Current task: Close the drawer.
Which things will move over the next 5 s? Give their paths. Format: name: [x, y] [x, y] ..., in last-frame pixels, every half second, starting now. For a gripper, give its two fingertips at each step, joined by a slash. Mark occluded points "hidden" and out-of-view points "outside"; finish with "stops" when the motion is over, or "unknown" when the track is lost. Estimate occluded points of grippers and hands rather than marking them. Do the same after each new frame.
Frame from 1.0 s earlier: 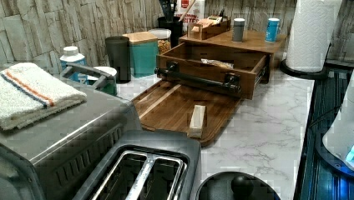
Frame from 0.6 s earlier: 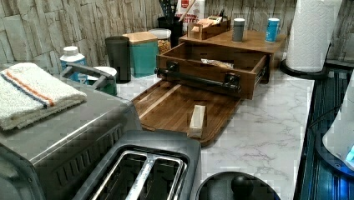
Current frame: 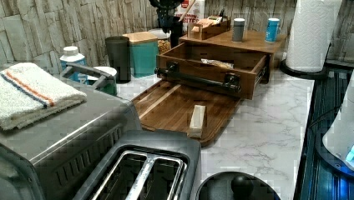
wooden drawer with black handle: [212, 67] [212, 67] [212, 67] [212, 67] [212, 67] [213, 67] [214, 66] [215, 65] [220, 61] [228, 55] [231, 52]
robot gripper: [165, 33]/[168, 31] [159, 50]/[162, 49] [160, 67]/[163, 66] [165, 82]/[168, 81] [171, 96]/[175, 95] [180, 100]/[183, 99] [186, 96]/[190, 95] [192, 91]/[196, 90] [198, 81]/[201, 80] [207, 72]/[211, 71] [211, 69]/[214, 68]

